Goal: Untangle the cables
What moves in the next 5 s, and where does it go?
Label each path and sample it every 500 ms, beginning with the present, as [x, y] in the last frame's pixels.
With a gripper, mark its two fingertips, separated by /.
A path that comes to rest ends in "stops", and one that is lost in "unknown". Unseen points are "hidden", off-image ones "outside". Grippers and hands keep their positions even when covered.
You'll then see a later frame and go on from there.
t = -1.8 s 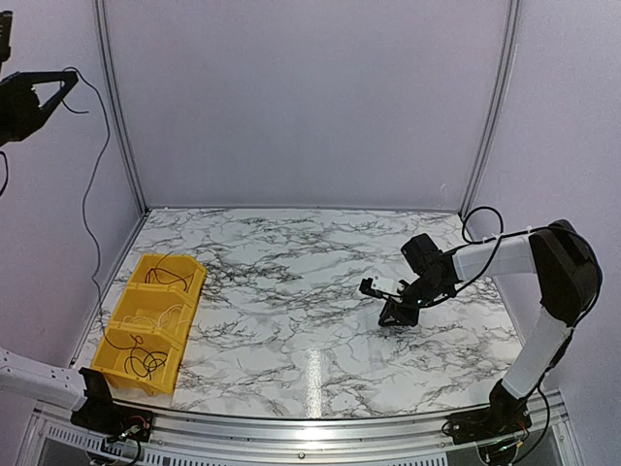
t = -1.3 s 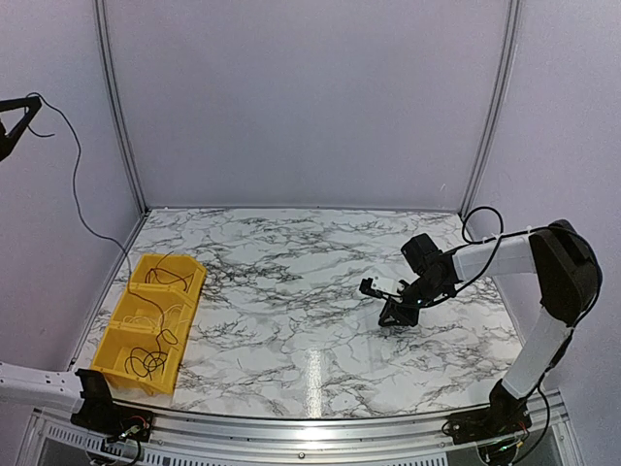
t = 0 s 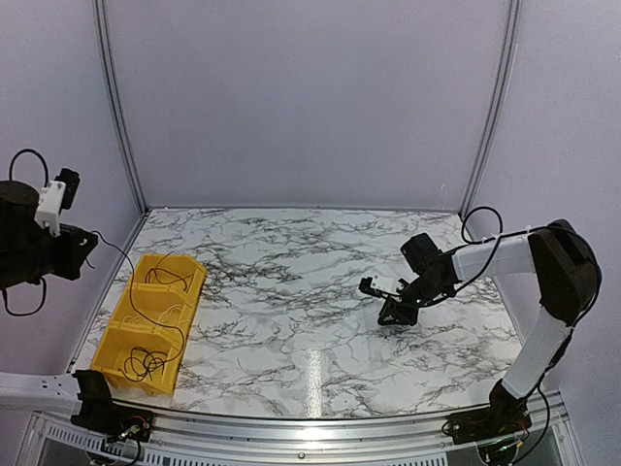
black cable: [146, 325] [153, 371] [158, 386] [159, 385] [158, 385] [158, 385] [151, 375] [147, 357] [145, 361] stops
robot's left gripper: [97, 240]/[97, 240] [124, 310]/[124, 310] [130, 354]/[130, 354] [140, 323]/[163, 328] [194, 353]/[214, 365] [189, 372]/[202, 384] [174, 370]/[175, 370] [162, 302]/[162, 302] [146, 318]/[146, 318] [135, 357]/[135, 357] [135, 335]/[157, 347]

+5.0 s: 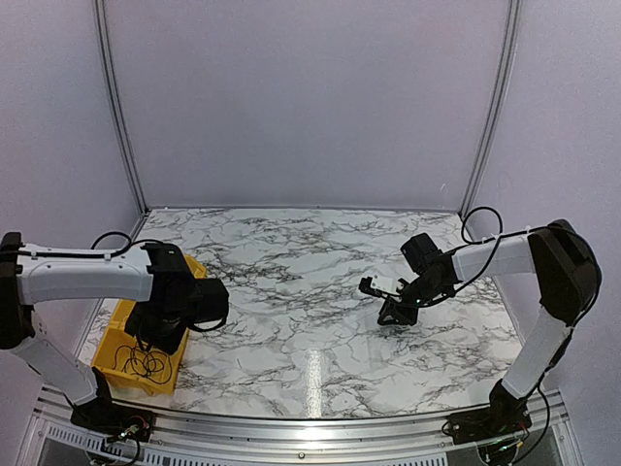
robot's left gripper: [137, 331]/[160, 343] [159, 344]/[175, 351] [167, 352]/[179, 358] [158, 352]/[168, 357] [144, 351]/[153, 356] [139, 349]/[148, 356] [151, 332]/[170, 342] [207, 275]/[229, 285] [288, 278]/[309, 285] [308, 282]/[328, 287] [307, 285]/[328, 290]
robot's right gripper: [382, 324]/[384, 316] [382, 324]/[384, 316] [382, 324]/[384, 316] [382, 324]/[384, 316] [382, 324]/[384, 316] [382, 324]/[384, 316] [383, 324]/[386, 314] [389, 300]/[394, 283] [411, 298]/[416, 278] [410, 316]/[413, 298] [407, 311]/[407, 311]

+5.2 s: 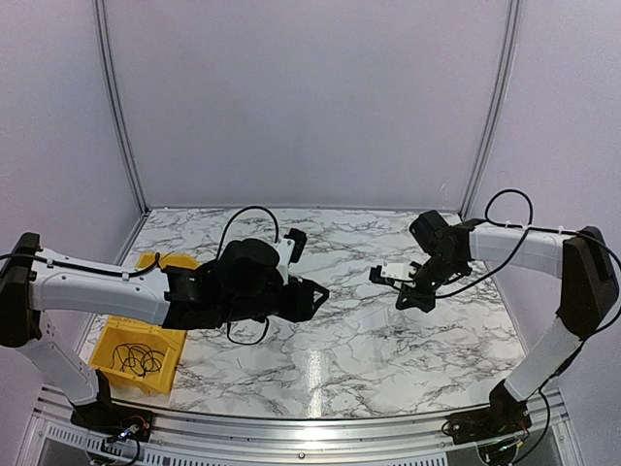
white cable: [402, 320] [367, 295] [363, 289] [367, 276] [375, 254] [377, 255] [378, 260] [376, 263] [353, 289] [322, 319] [310, 322]
robot's left gripper: [307, 289]/[328, 294] [319, 272]/[340, 276] [336, 278]/[354, 285] [348, 266]/[361, 268] [315, 294]/[323, 294] [296, 291]/[312, 293] [338, 273]/[352, 278] [357, 273]/[364, 276] [337, 287]/[337, 287] [302, 315]/[303, 315] [302, 315]/[303, 315]
robot's right gripper: [397, 306]/[397, 306] [369, 276]/[369, 276] [363, 272]/[363, 272] [369, 267]/[369, 267] [397, 218]/[397, 217] [394, 236]/[394, 236] [393, 238]/[393, 238] [391, 239]/[391, 239] [388, 259]/[391, 253] [372, 324]/[375, 311] [341, 301]/[344, 286]

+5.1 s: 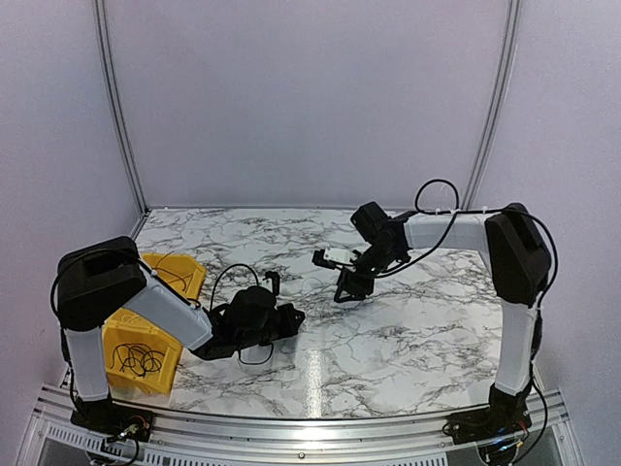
white cable: [309, 322] [309, 307] [315, 279] [282, 259] [255, 266] [229, 269] [218, 298] [224, 322] [227, 325] [207, 315] [183, 309]
robot's left gripper: [302, 315]/[303, 315] [299, 315]/[299, 315] [255, 261]/[255, 261] [156, 219]/[156, 219] [126, 207]/[126, 207] [140, 186]/[140, 186] [225, 260]/[225, 260] [231, 306]/[244, 309] [234, 327]/[236, 328] [226, 282]/[226, 282] [176, 262]/[176, 262]
robot's right gripper: [335, 301]/[339, 286] [327, 305]/[327, 304] [392, 284]/[392, 284] [419, 288]/[420, 287] [407, 288]/[407, 287] [336, 287]/[337, 276] [373, 293]/[375, 282] [392, 312]/[395, 299] [391, 312]/[395, 299] [391, 314]/[395, 301] [391, 318]/[394, 306]

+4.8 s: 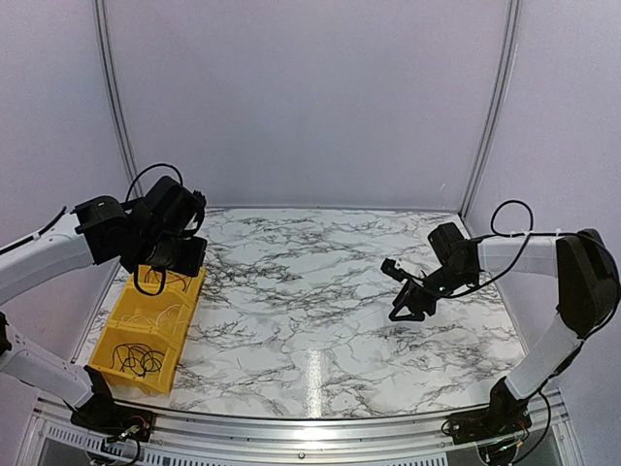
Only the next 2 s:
white cable: [193, 307] [167, 313] [159, 317] [155, 318] [153, 317]
robot's left gripper: [195, 256]/[195, 256] [155, 279]/[155, 279] [153, 301]/[153, 301] [160, 310]/[161, 311] [152, 279]/[170, 281]
robot's right gripper: [391, 317]/[395, 304] [391, 319]/[394, 306] [391, 320]/[395, 308] [391, 320]/[395, 307] [397, 297]/[402, 282]

